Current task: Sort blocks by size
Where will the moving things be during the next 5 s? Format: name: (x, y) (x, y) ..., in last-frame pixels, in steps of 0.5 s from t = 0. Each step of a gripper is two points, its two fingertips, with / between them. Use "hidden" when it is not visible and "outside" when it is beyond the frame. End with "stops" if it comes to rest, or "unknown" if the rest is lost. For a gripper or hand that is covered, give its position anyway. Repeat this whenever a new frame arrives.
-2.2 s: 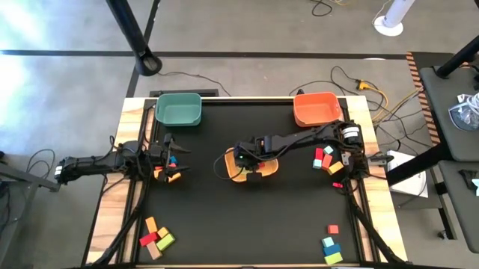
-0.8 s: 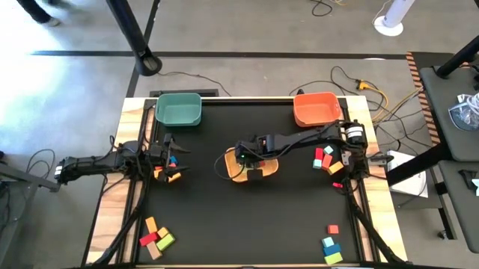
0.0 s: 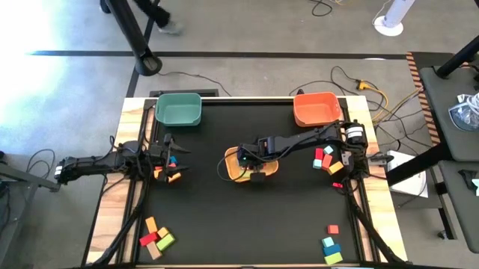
right gripper: (254, 158)/(253, 172) (256, 158)/(256, 172) (278, 178)/(280, 193) (321, 216)/(312, 227) (334, 235)/(321, 241) (336, 246)/(322, 248) (333, 244)/(325, 255) (330, 243)/(327, 254) (328, 244)/(327, 252) (315, 238)/(314, 246) (299, 226)/(297, 234)

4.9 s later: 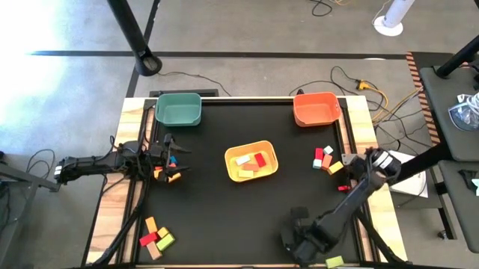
right gripper: (304, 233)/(302, 241) (270, 181)/(269, 190) (256, 159)/(255, 167) (254, 156)/(253, 165) (253, 155)/(252, 163) (254, 155)/(253, 164) (254, 155)/(253, 164) (254, 155)/(253, 164) (253, 153)/(252, 166) (256, 164)/(254, 178) (283, 212)/(277, 225)

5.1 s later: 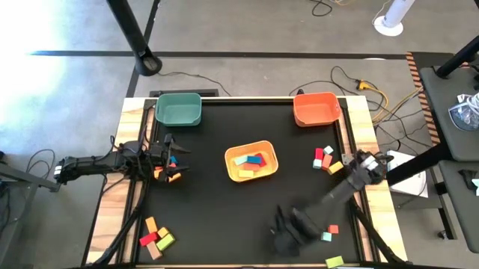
right gripper: (288, 222)/(281, 235) (329, 252)/(322, 263) (334, 256)/(331, 267) (332, 256)/(333, 267) (324, 253)/(325, 262) (295, 232)/(295, 241) (260, 190)/(261, 199) (247, 160)/(248, 168) (248, 156)/(249, 164) (249, 156)/(250, 166) (253, 154)/(255, 168)

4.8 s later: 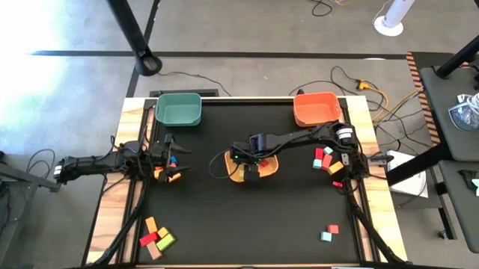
red rectangular block: (319, 154) (319, 154) (319, 154) hidden hidden hidden (317, 154) (315, 154) (314, 154) (264, 161) hidden
right gripper: (249, 155)/(251, 168) (258, 152)/(260, 167) (289, 169)/(293, 183) (302, 156)/(305, 170) (307, 152)/(316, 161) (311, 150)/(325, 154) (312, 151)/(323, 155) (311, 152)/(320, 155) (310, 151)/(319, 154) (263, 156)/(269, 164) (256, 155)/(251, 161)

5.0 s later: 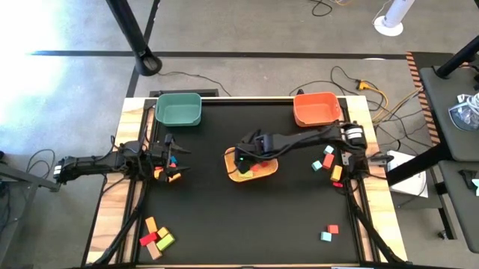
left gripper: (191, 152)/(189, 167) (191, 152)/(189, 167) (191, 152)/(189, 167) (191, 152)/(189, 167) (188, 148)/(184, 163) (185, 157)/(180, 172) (183, 167)/(176, 182) (180, 169)/(173, 183) (178, 169)/(171, 182) stops
right gripper: (256, 155)/(251, 161) (258, 155)/(251, 163) (260, 150)/(250, 161) (266, 179)/(251, 188) (269, 185)/(254, 197) (265, 182)/(252, 197) (260, 179)/(249, 196) (261, 182)/(251, 200) (261, 181)/(251, 199) (260, 180)/(249, 197) (259, 178)/(248, 195)

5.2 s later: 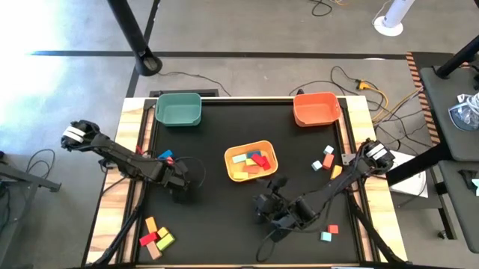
yellow-orange rectangular block: hidden hidden (216, 171) (240, 158) hidden hidden hidden hidden (245, 162) stops
left gripper: (178, 173)/(174, 181) (190, 175)/(186, 183) (220, 168)/(217, 176) (243, 154)/(242, 163) (247, 158)/(247, 166) (247, 156)/(247, 167) (224, 185)/(218, 197) (201, 215)/(189, 226) (181, 229)/(166, 239) (169, 224)/(155, 232) (168, 229)/(156, 236)
right gripper: (258, 178)/(248, 194) (264, 184)/(254, 200) (273, 192)/(264, 206) (279, 193)/(270, 205) (289, 194)/(280, 208) (288, 193)/(279, 208) (285, 186)/(275, 201) (282, 178)/(271, 195) (280, 174)/(269, 190) stops

